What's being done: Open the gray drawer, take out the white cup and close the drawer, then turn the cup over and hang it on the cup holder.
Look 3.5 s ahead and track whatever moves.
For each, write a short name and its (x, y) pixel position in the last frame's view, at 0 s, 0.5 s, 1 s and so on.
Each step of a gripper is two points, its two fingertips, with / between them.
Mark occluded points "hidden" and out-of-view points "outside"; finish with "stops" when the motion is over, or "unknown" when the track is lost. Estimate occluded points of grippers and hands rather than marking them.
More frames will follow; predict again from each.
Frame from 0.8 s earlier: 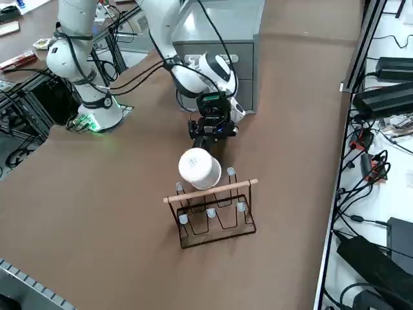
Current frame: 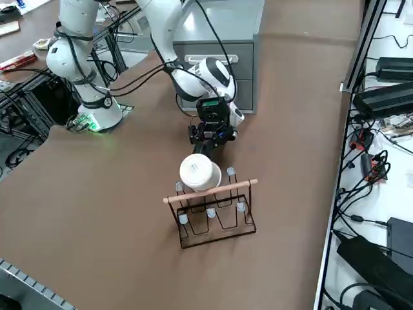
white cup: (200, 172) (203, 179) (206, 185) (208, 190) stops
gripper: (205, 156)/(199, 156) (211, 158)/(198, 157) (224, 156)/(194, 155) (210, 149)/(179, 145) (198, 122)/(173, 115) (200, 85)/(185, 75) (203, 51)/(204, 34) (187, 23)/(196, 7)

